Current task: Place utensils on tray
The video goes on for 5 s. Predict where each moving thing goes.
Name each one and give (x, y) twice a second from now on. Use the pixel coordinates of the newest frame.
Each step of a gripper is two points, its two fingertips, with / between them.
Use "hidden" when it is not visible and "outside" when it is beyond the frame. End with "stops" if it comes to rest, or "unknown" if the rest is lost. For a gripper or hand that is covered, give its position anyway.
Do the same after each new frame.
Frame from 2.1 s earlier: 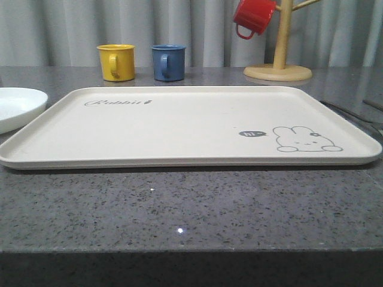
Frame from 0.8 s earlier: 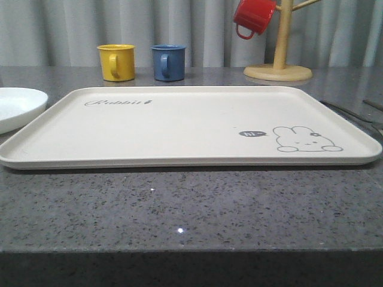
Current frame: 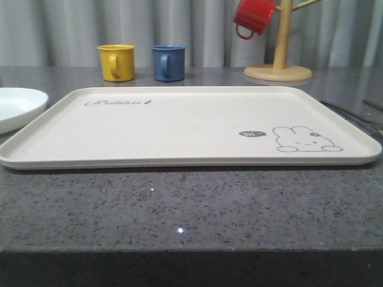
white round plate: (17, 109) (17, 109) (17, 109) (17, 109) (15, 109) (5, 105) (44, 43) (122, 110) (122, 113) stops
robot's left gripper: outside outside outside outside outside outside (85, 14)/(86, 15) (158, 107)/(158, 108) (153, 101)/(170, 116) (91, 7)/(100, 11) outside

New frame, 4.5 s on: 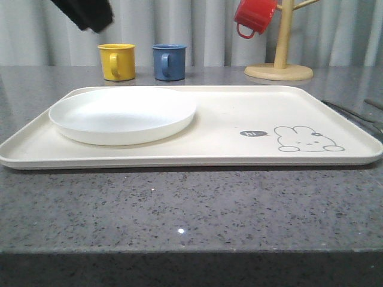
metal fork: (360, 118) (360, 118) (360, 118) (360, 118) (360, 118) (360, 118) (360, 118) (361, 116) (363, 112) (365, 108) (338, 101)
robot's left gripper: (99, 13)/(109, 17) outside outside outside outside outside outside outside stops
robot's right gripper: outside outside outside outside outside outside outside outside (362, 111)/outside (367, 116)/(373, 117) (375, 70)/(382, 70)

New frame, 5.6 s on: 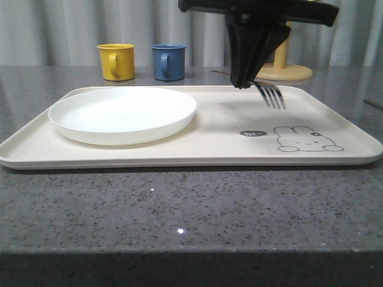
metal fork: (253, 87) (229, 118) (226, 124) stops
pair of metal chopsticks: (375, 105) (375, 105) (375, 105) (375, 105) (375, 105) (375, 105) (378, 91) (350, 63) (292, 97) (280, 124) (281, 126)
robot's right gripper: (243, 74)/(249, 75) (224, 103)/(230, 104) (215, 105)/(233, 108) (270, 51)/(292, 52) outside outside outside outside (278, 93)/(289, 93) (274, 113)/(284, 114) (268, 113)/(290, 115)

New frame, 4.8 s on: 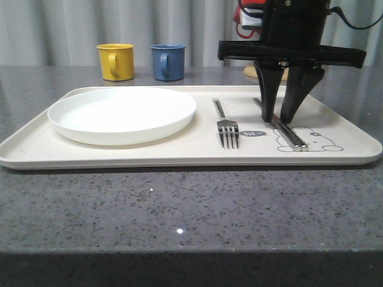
metal spoon: hidden hidden hidden hidden hidden (371, 45) (329, 110) (323, 119) (320, 122) stops
robot's right gripper: (271, 113)/(287, 114) (303, 75)/(327, 76) outside outside outside outside (316, 94)/(321, 94) (309, 109)/(314, 109) (316, 60)/(332, 61) outside outside

